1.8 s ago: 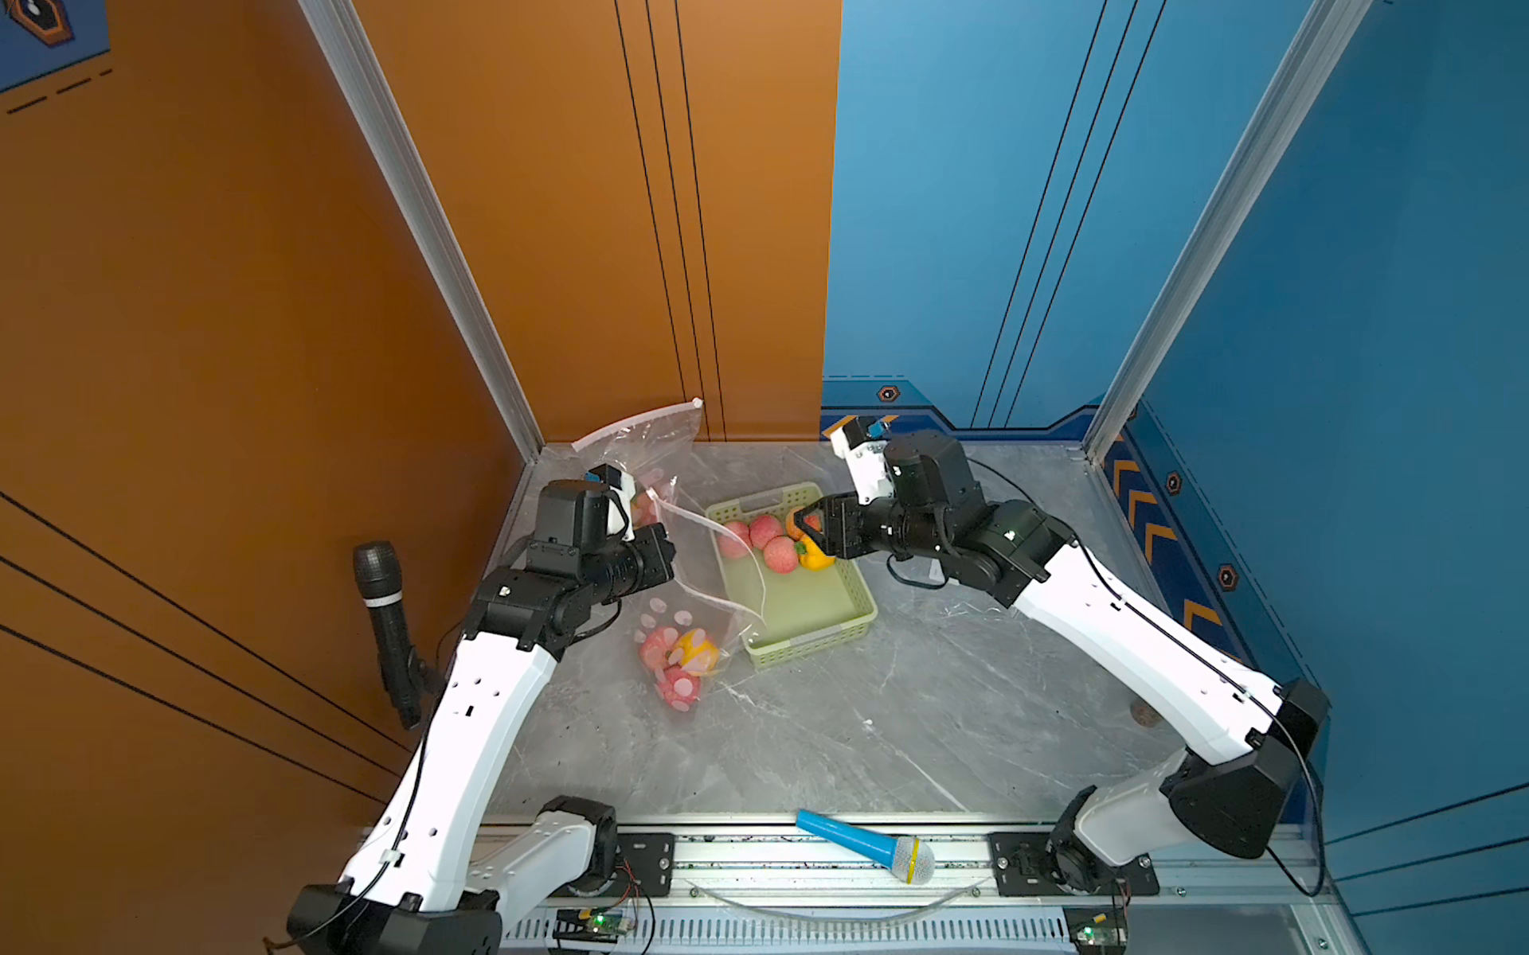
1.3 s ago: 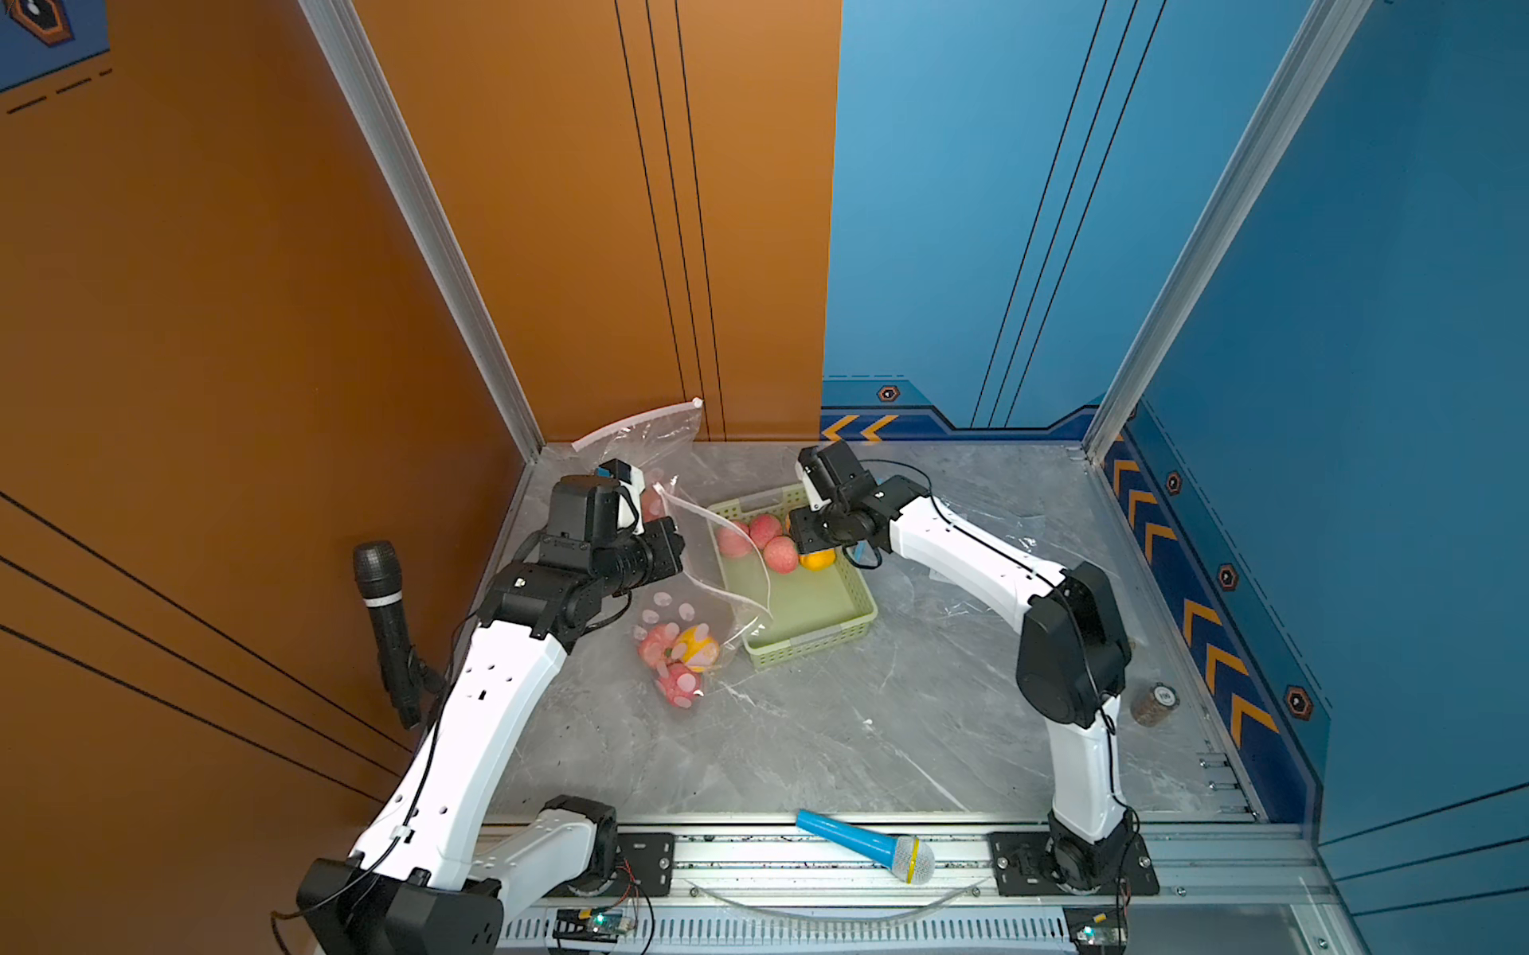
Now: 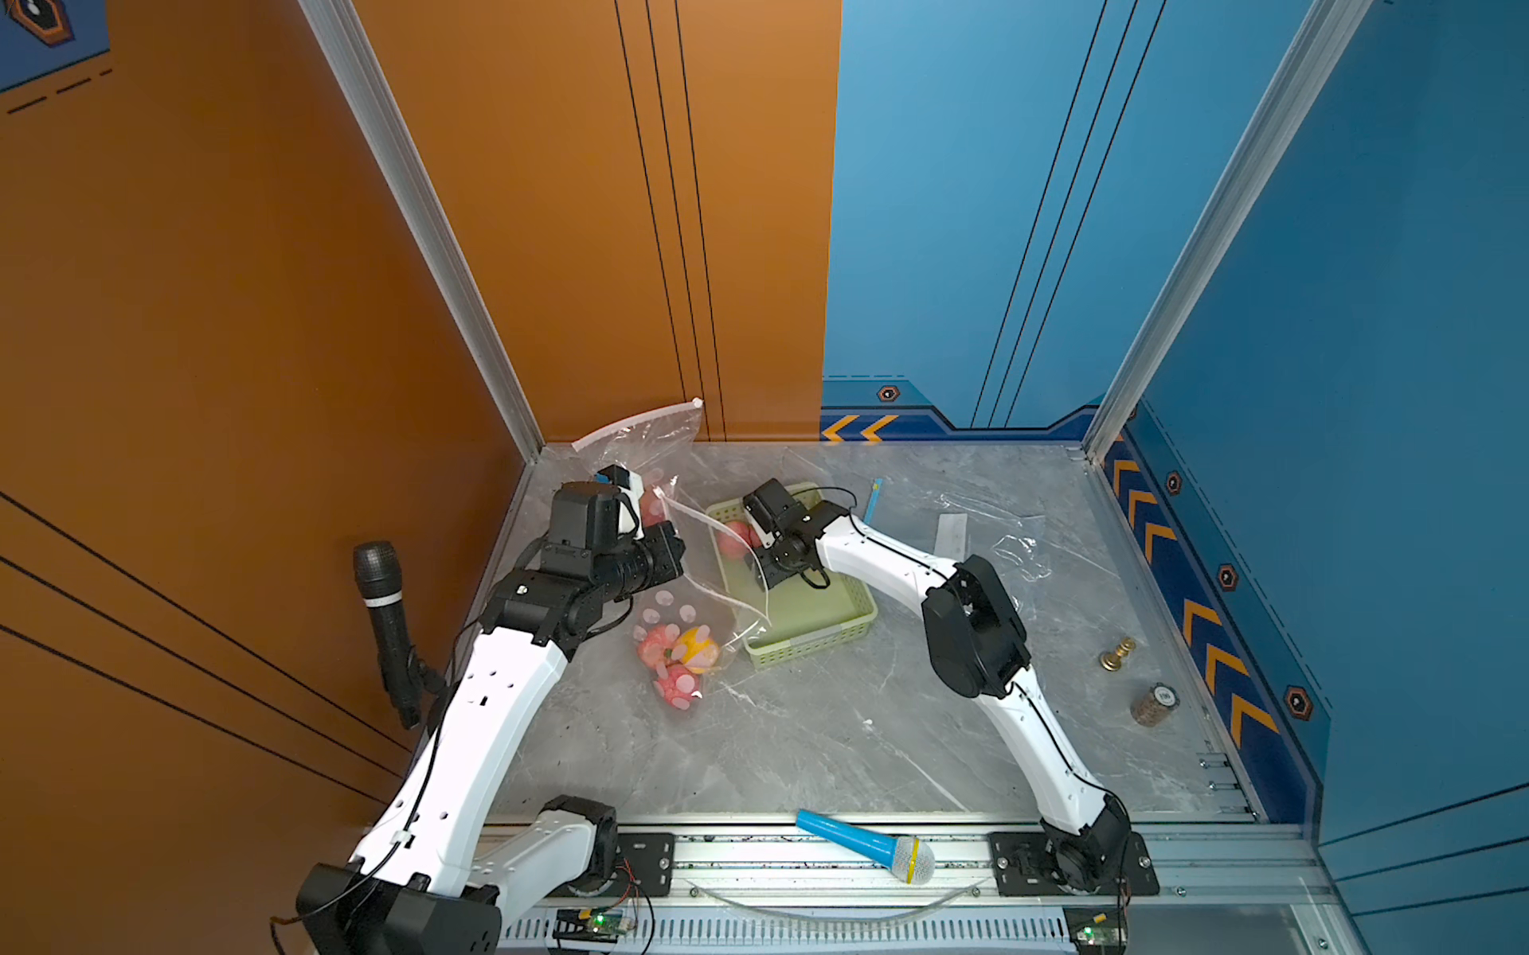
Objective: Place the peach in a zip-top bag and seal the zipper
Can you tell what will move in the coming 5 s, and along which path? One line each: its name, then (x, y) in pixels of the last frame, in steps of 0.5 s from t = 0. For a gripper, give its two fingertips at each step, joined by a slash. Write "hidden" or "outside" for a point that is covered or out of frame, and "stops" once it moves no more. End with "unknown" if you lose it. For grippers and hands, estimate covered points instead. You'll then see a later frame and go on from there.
pink peach: hidden hidden (772, 518) (743, 535) (710, 559) (702, 547) hidden (722, 587) (722, 587) (713, 608) (702, 633)
robot's left gripper: (683, 546)/(683, 545) (683, 548)/(683, 548) (682, 548)/(682, 548) (682, 551)/(683, 551) (680, 551)/(681, 550) (684, 553)/(684, 553) (685, 554)/(686, 553) (685, 553)/(686, 553) (685, 553)/(685, 553) (677, 551)/(677, 551) (634, 553)/(670, 536)
robot's right gripper: (758, 573)/(792, 554) (763, 568)/(779, 559) (769, 534)/(791, 523) (737, 557)/(759, 539) (706, 579)/(727, 560) (696, 567)/(724, 545) (692, 570)/(732, 538) (764, 589)/(804, 559) (762, 627)/(793, 605) (757, 598)/(759, 596) (780, 593)/(781, 591)

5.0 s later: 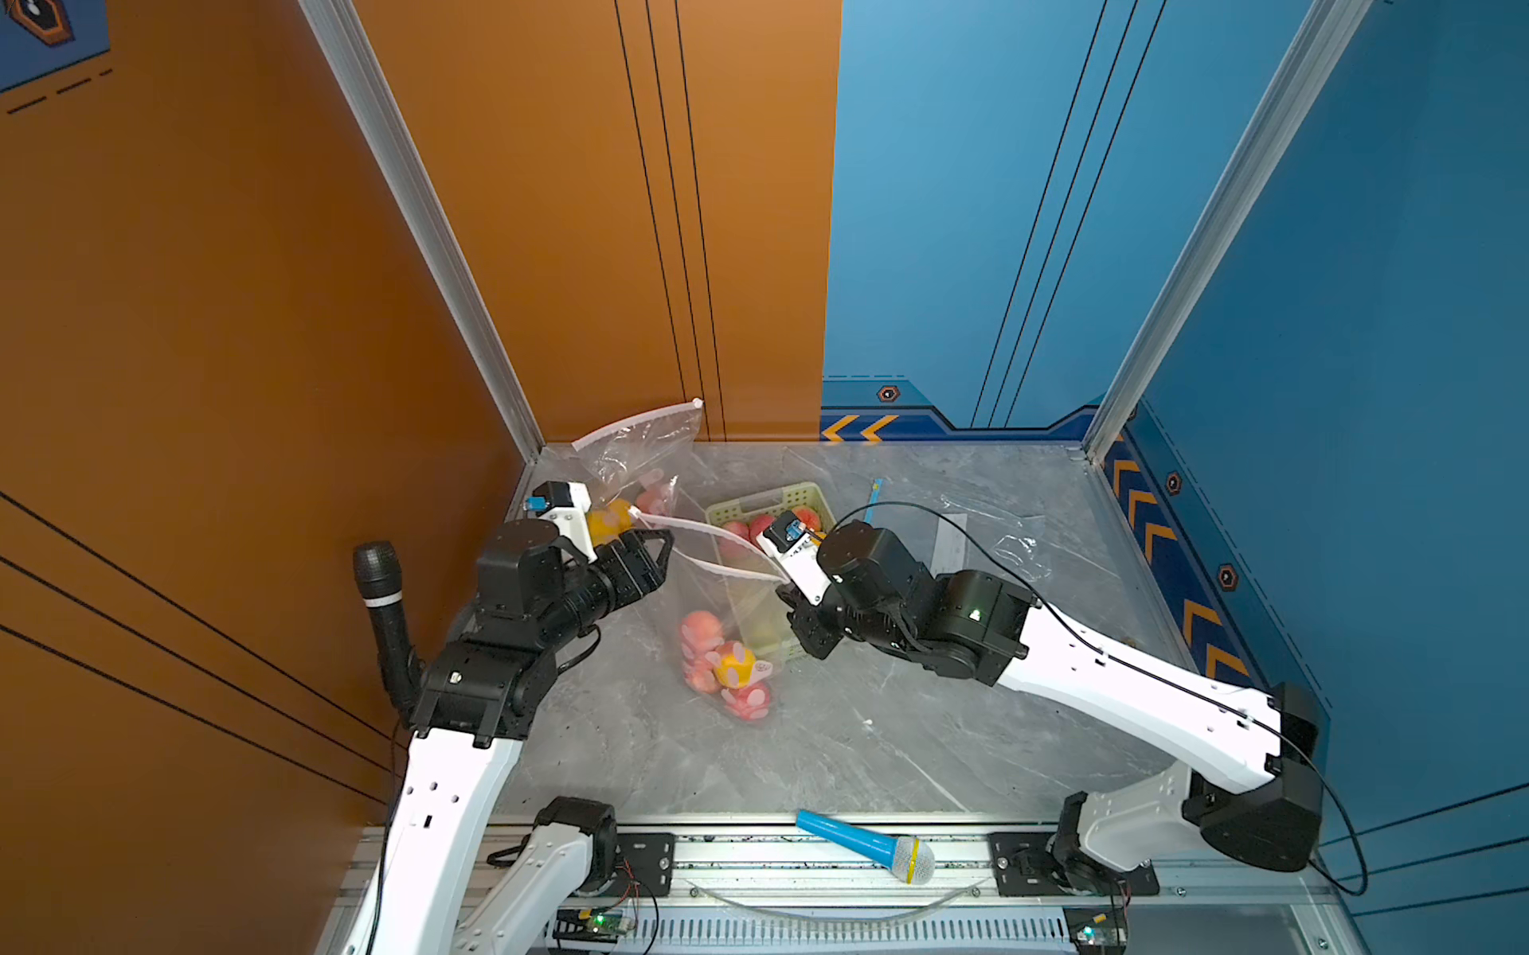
pink peach: (702, 633) (731, 678) (786, 676) stops
pink-zipper dotted bag: (719, 616) (764, 637) (831, 628) (848, 621) (848, 621) (849, 621) (849, 623) (844, 628) stops
robot's left gripper: (634, 553)/(670, 536) (611, 557)/(652, 543) (665, 540)/(704, 555) (759, 591)/(787, 634) (768, 582)/(785, 604) (788, 579)/(789, 580) (787, 584)/(787, 585) stops
robot's right gripper: (780, 593)/(781, 591) (832, 575)/(833, 574) (914, 572)/(915, 571) (930, 565)/(932, 564) (931, 566)/(932, 565) (931, 566)/(933, 565) (921, 569)/(948, 545) (800, 605)/(809, 575) (776, 600)/(778, 575) stops

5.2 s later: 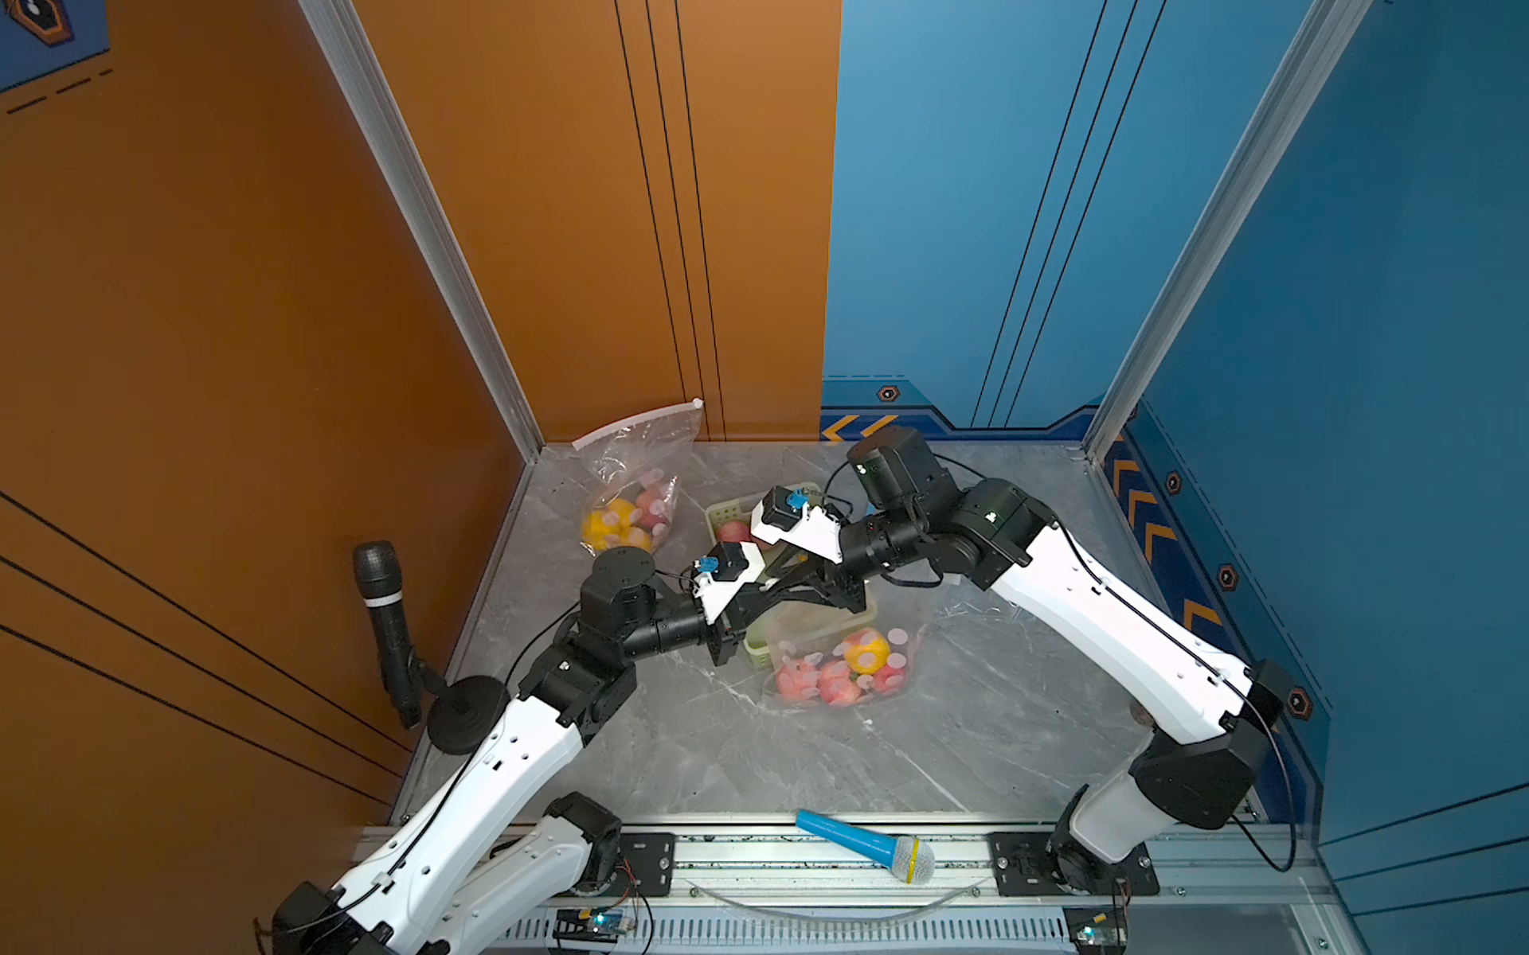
pink peach: (796, 678) (796, 678) (796, 678) (796, 678) (794, 679) (787, 682) (767, 683) (748, 680) (729, 680) (710, 679) (693, 669)
pink-zipper dotted bag: (841, 633) (841, 633) (841, 633) (841, 633) (840, 635) (831, 640) (811, 646) (794, 640) (779, 635) (768, 632) (751, 626)
robot's left gripper: (787, 593)/(787, 594) (788, 597)/(789, 598) (789, 601)/(789, 602) (790, 601)/(790, 602) (790, 599)/(790, 599) (788, 594)/(788, 595) (763, 586)/(764, 587) (730, 577)/(731, 578) (708, 564)/(709, 564) (691, 556)/(692, 556) (681, 551)/(682, 552)
robot's right gripper: (769, 595)/(770, 575) (770, 596)/(771, 574) (774, 595)/(775, 568) (773, 603)/(773, 584) (780, 599)/(780, 591) (807, 599)/(807, 592) (815, 596)/(816, 589) (835, 588)/(836, 582) (860, 586)/(861, 580) (866, 581)/(868, 575) (853, 584)/(859, 567)

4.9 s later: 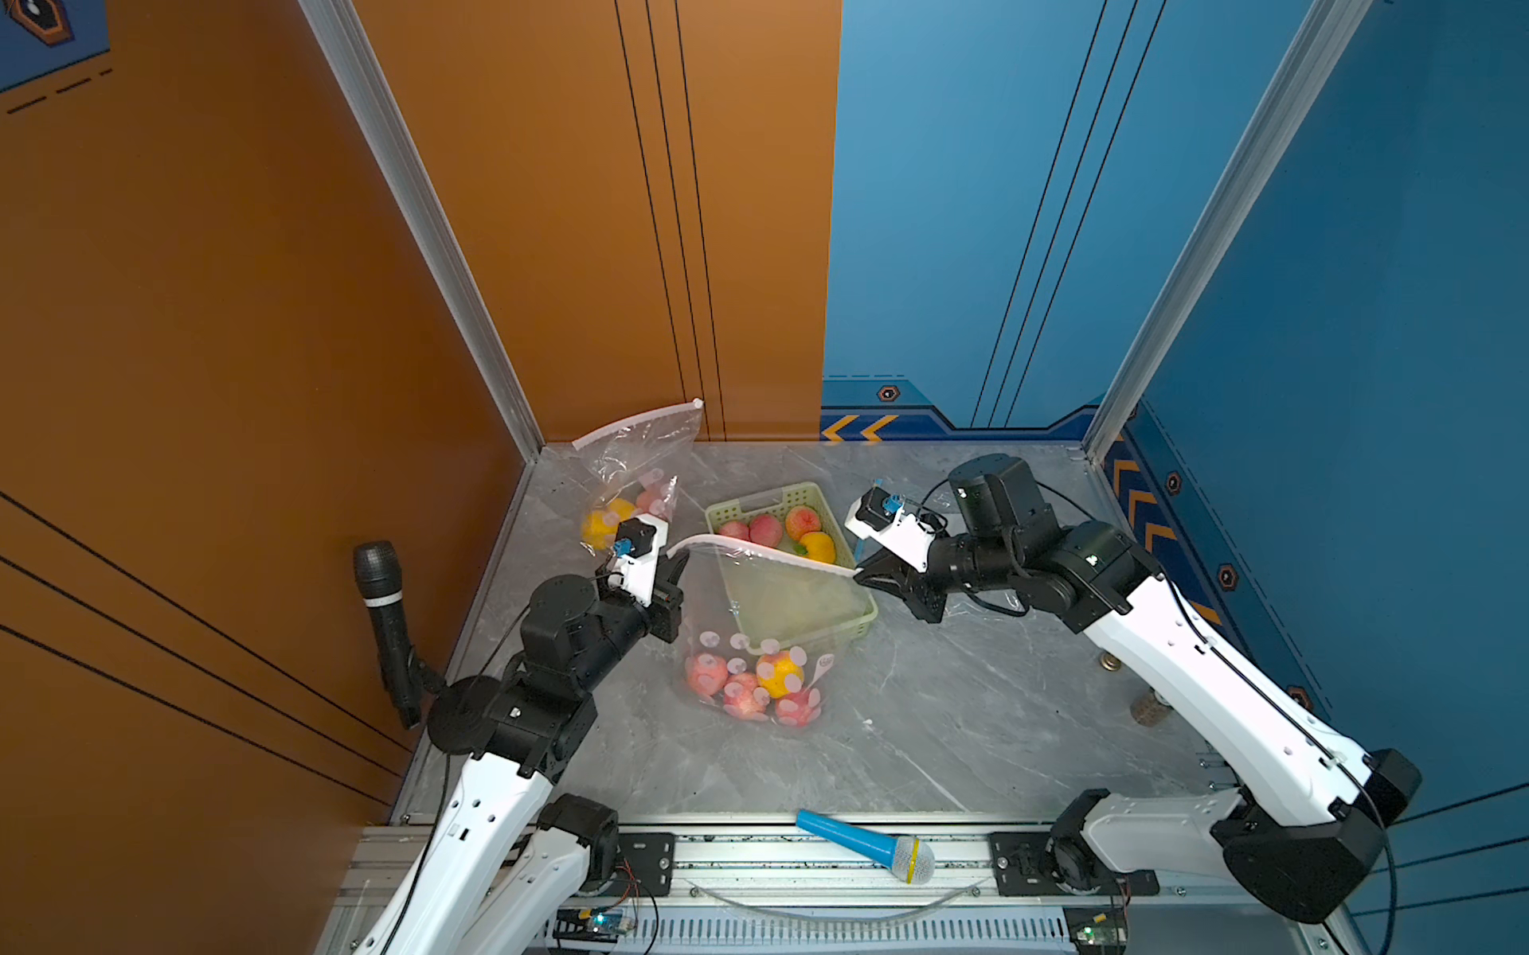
pink peach: (705, 673) (647, 652) (602, 614) (578, 571) (575, 573) (579, 579) stops
pink-zipper dotted bag: (762, 630) (705, 606) (663, 565) (627, 504) (605, 498) (596, 505) stops
pink-zipper bag with yellow fruit: (633, 485) (633, 485) (633, 485) (620, 475) (598, 471) (585, 470) stops
blue-zipper clear bag: (956, 547) (956, 547) (956, 547) (956, 547) (956, 547) (956, 547) (956, 547) (956, 547) (965, 543) (974, 540) (992, 526)
green plastic basket: (791, 573) (791, 573) (791, 573) (791, 573) (791, 573) (791, 573) (791, 573) (791, 573) (803, 568) (815, 563) (828, 557)
yellow bell pepper: (817, 552) (817, 552) (817, 552) (817, 552) (817, 552) (817, 552) (817, 552) (817, 552) (828, 546) (839, 541) (853, 536)
pink peach: (733, 540) (733, 540) (733, 540) (733, 540) (733, 540) (733, 540) (733, 540) (733, 540) (748, 532) (762, 524) (778, 517)
pink peach: (764, 530) (764, 530) (764, 530) (764, 530) (764, 530) (764, 530) (764, 530) (765, 530) (778, 524) (792, 518) (807, 513)
orange-red peach: (803, 523) (803, 523) (803, 523) (803, 523) (803, 523) (803, 523) (803, 523) (803, 523) (815, 519) (827, 514) (841, 510)
robot's left gripper: (685, 553)/(685, 553) (643, 537)/(644, 538) (596, 486)/(597, 486) (562, 434)/(562, 434) (553, 469)/(563, 466) (534, 499)/(560, 484) (549, 508)/(604, 479) (676, 567)/(732, 553) (693, 582)/(744, 561) (729, 570)/(775, 551) (770, 542)/(814, 525)
robot's right gripper: (858, 578)/(860, 572) (827, 598)/(856, 538) (918, 526)/(985, 490) (931, 525)/(1003, 496) (925, 527)/(997, 499) (924, 529)/(996, 501) (956, 516)/(1023, 513) (1000, 548)/(1052, 560) (977, 561)/(1023, 570) (986, 568)/(1000, 570) (1034, 527)/(1035, 527)

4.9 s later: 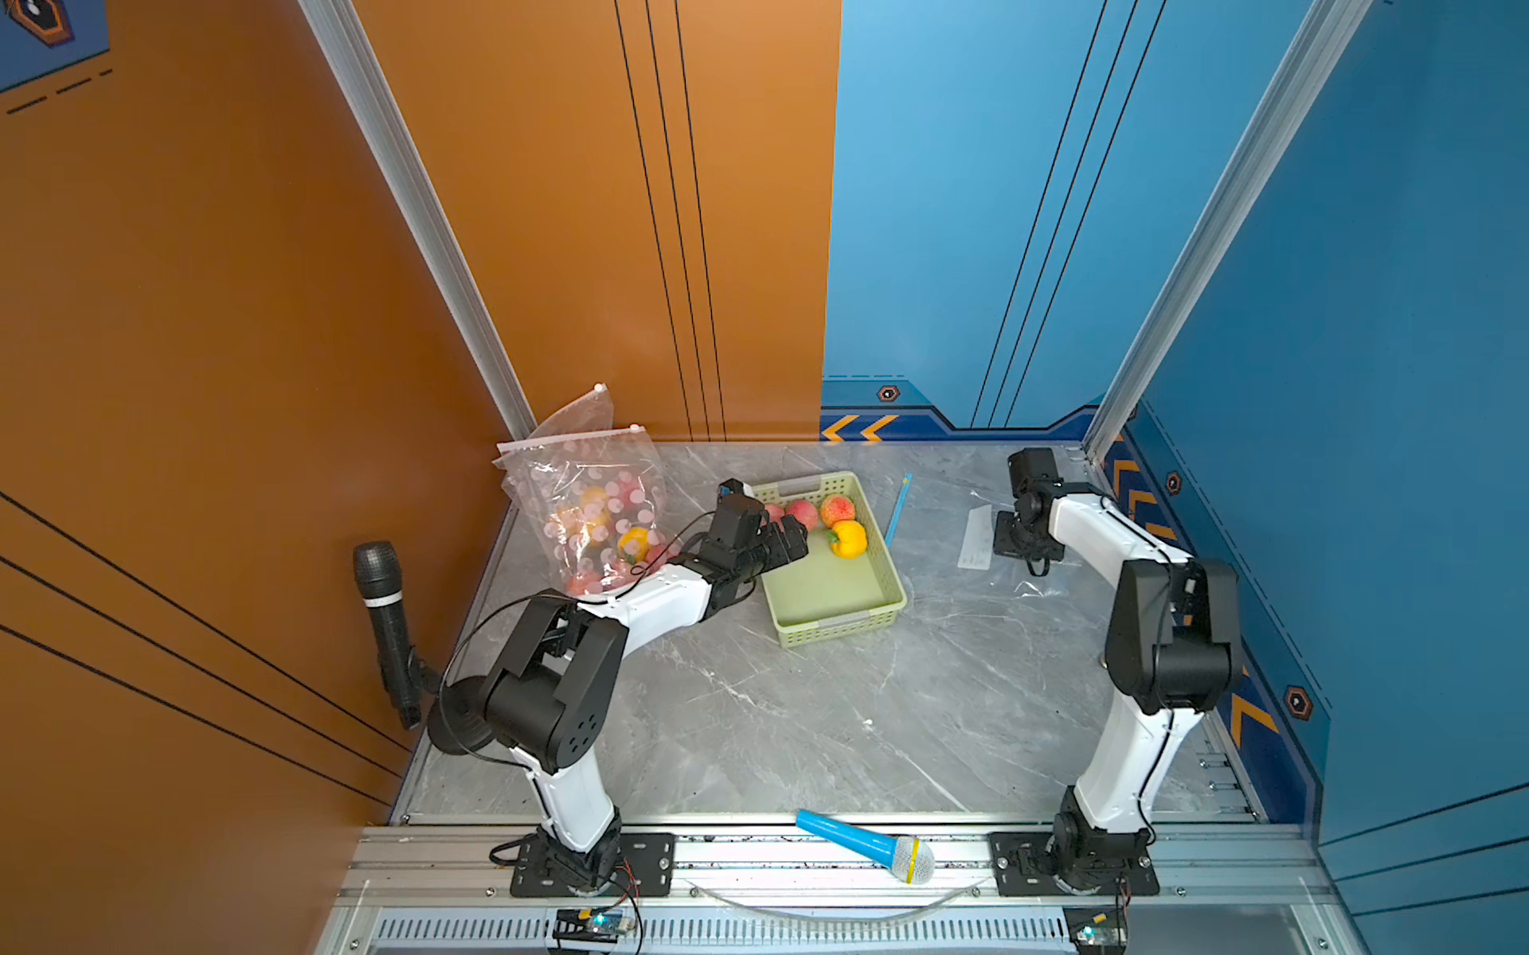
blue-zipper clear bag: (982, 537) (1032, 483) (952, 462) (866, 501) (840, 528) (810, 534) (750, 556) (738, 553) (726, 550) stops
robot's left gripper: (761, 547)/(806, 530) (781, 515)/(824, 497) (733, 482)/(783, 491) (768, 455)/(810, 512) (811, 513)/(826, 546) (801, 530)/(802, 531) (718, 527)/(718, 527) (682, 560)/(682, 559) (680, 551)/(680, 551) (680, 531)/(680, 531) (692, 532)/(692, 531)
robot's right gripper: (1020, 549)/(1022, 549) (1046, 455)/(1048, 455) (978, 436)/(980, 435) (895, 490)/(896, 489) (857, 514)/(858, 512) (841, 515)/(842, 513) (844, 506)/(887, 477) (864, 580)/(901, 588) (838, 597)/(862, 611) (814, 589)/(825, 607) (809, 582)/(816, 599)

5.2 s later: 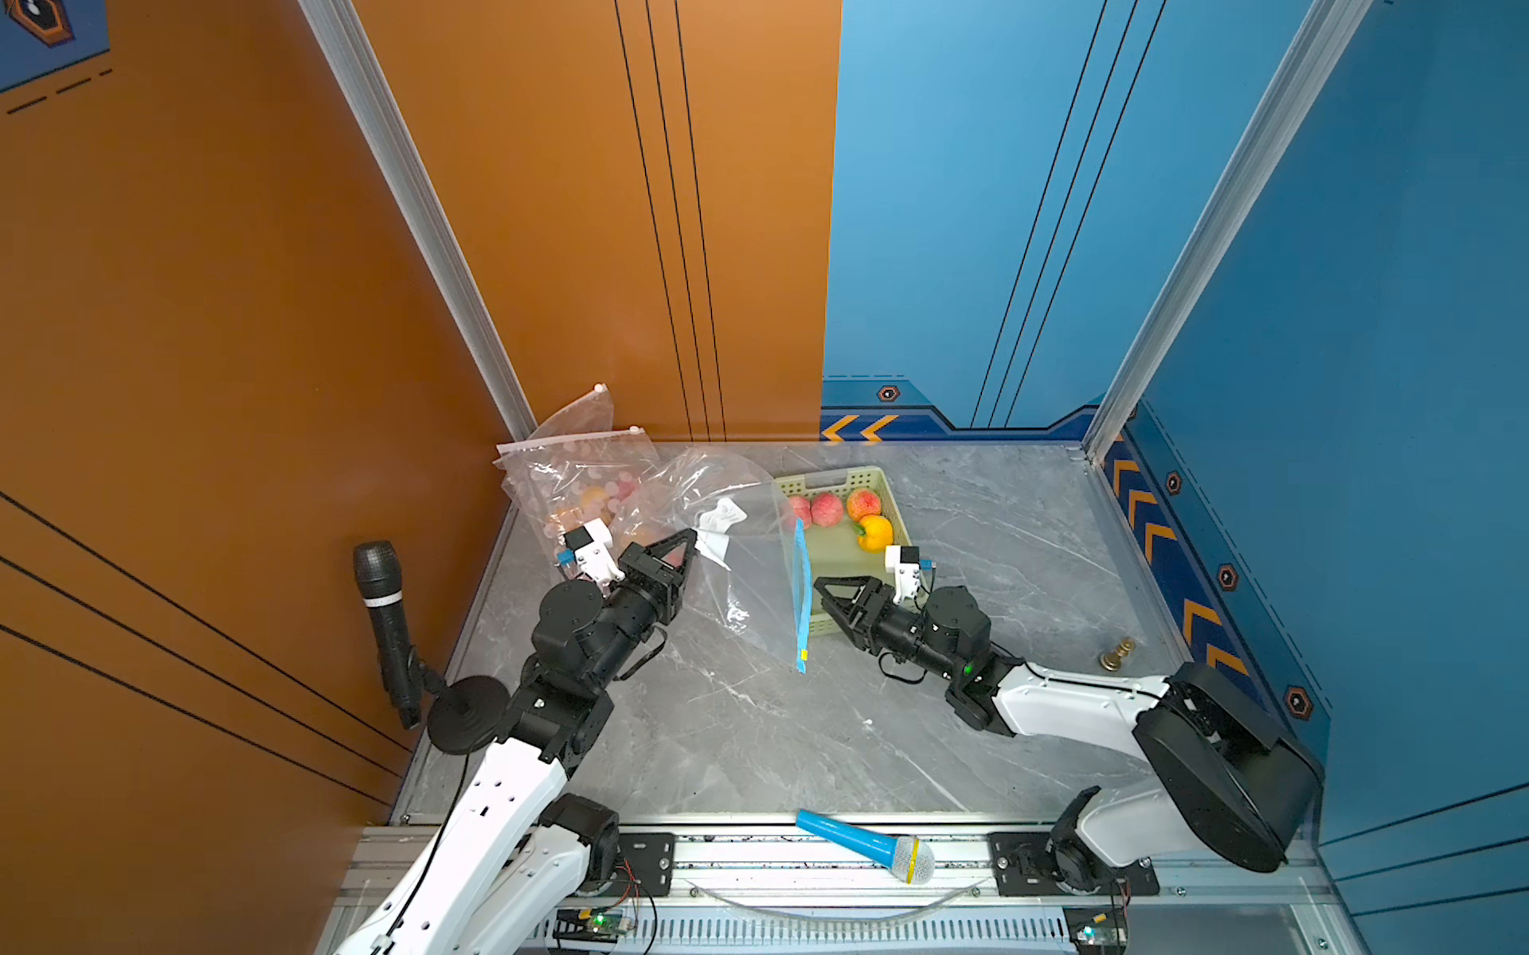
blue-zipper clear bag: (722, 547) (725, 541) (732, 538) (741, 539) (745, 555) (742, 601) (738, 607) (734, 603) stops
robot's left gripper: (694, 532)/(694, 532) (698, 527)/(698, 527) (704, 521)/(704, 521) (705, 520)/(705, 520) (644, 590)/(651, 564) (656, 584)/(693, 560) (737, 553)/(791, 551) (744, 563)/(789, 566) (759, 568)/(774, 569) (761, 575)/(762, 575) (760, 573)/(760, 573)
robot's right gripper: (817, 583)/(824, 600) (831, 577)/(837, 595) (818, 579)/(823, 596) (797, 573)/(799, 586) (800, 571)/(801, 572) (786, 604)/(787, 603) (779, 607)/(781, 607) (775, 593)/(776, 593) (775, 591)/(777, 591) (779, 592)/(780, 591) (770, 593)/(789, 589)

